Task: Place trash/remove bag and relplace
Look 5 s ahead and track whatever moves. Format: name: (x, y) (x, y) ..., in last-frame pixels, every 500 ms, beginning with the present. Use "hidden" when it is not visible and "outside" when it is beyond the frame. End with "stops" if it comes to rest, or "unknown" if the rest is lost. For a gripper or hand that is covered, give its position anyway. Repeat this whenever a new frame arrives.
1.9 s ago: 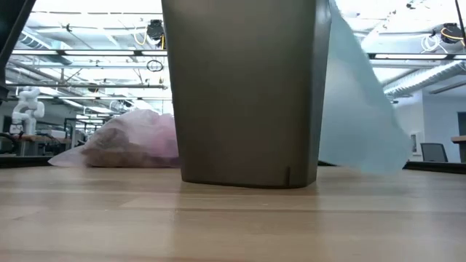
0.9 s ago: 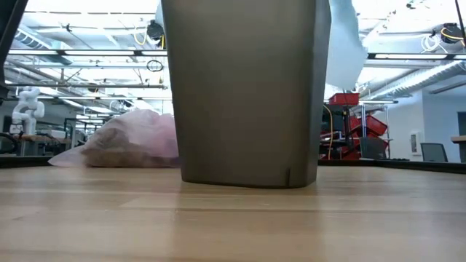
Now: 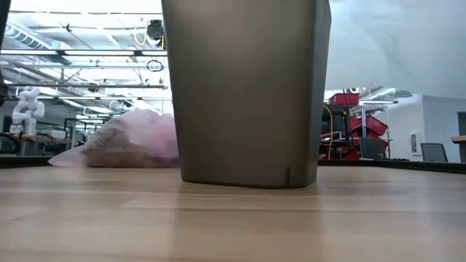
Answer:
light blue trash bag: (382, 40) (400, 51) (406, 65) (406, 65) (406, 65) (406, 65) (406, 65) (406, 65) (406, 61) (378, 32) (386, 24)

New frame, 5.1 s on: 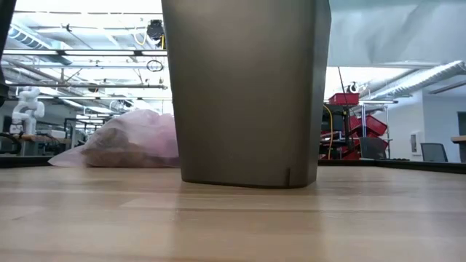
light blue trash bag: (390, 23) (390, 23) (386, 11) (378, 16) (369, 21) (339, 17) (276, 9) (235, 6) (201, 5) (167, 4) (166, 5)

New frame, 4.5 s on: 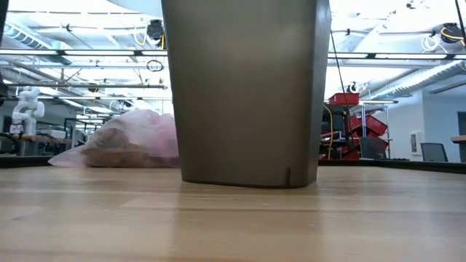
light blue trash bag: (167, 4) (166, 5) (164, 5) (164, 6) (166, 5) hidden hidden (240, 11) (346, 17) (374, 22) (377, 22)

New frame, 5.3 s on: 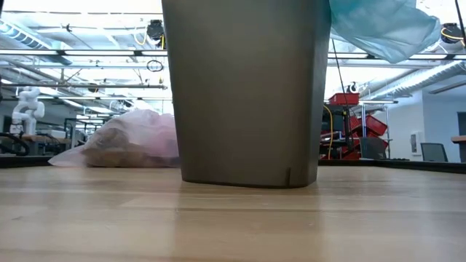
light blue trash bag: (377, 22) (375, 22) (372, 21) (370, 22) (370, 20) (347, 29) (309, 32) (229, 15) hidden hidden hidden

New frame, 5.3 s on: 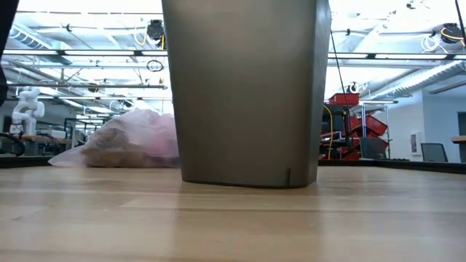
light blue trash bag: hidden hidden hidden hidden (408, 3) (408, 2) hidden hidden (335, 2) (336, 3) hidden

